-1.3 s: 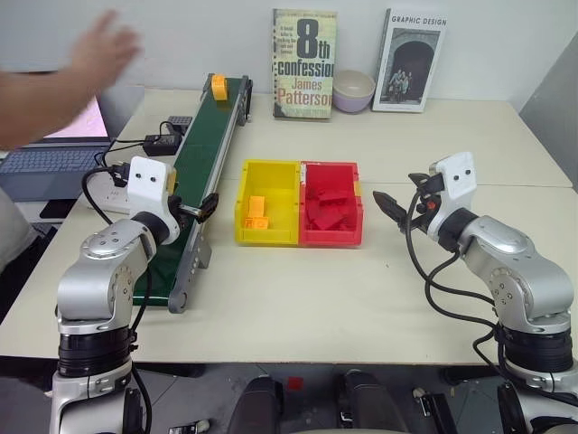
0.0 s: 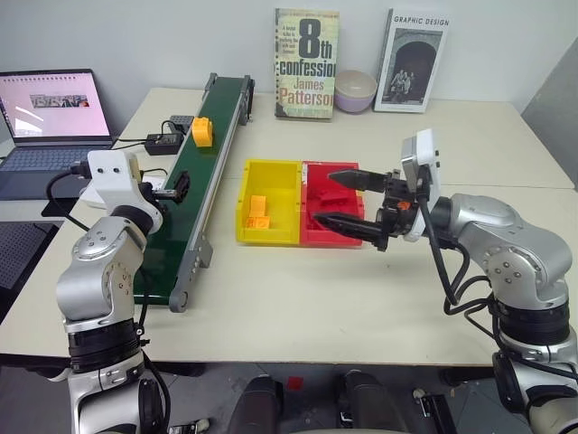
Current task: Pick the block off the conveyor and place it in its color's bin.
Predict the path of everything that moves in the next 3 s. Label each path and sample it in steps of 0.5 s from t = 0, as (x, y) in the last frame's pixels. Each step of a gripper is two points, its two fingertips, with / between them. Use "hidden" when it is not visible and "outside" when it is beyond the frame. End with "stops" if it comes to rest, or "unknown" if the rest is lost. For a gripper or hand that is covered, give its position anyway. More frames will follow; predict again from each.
yellow-orange rounded block: (202, 132) (191, 156) (180, 179) (185, 195) (222, 197) (259, 198) (275, 201)
left gripper: (185, 172)/(143, 172) (188, 177)/(150, 176) (191, 181)/(158, 179) (201, 184)/(175, 182) (240, 184)/(217, 176) (278, 183)/(259, 171) (294, 184)/(275, 166)
right gripper: (328, 175)/(313, 216) (326, 176)/(312, 218) (327, 174)/(312, 217) (333, 173)/(316, 217) (350, 180)/(329, 222) (366, 186)/(342, 227) (374, 189)/(348, 228)

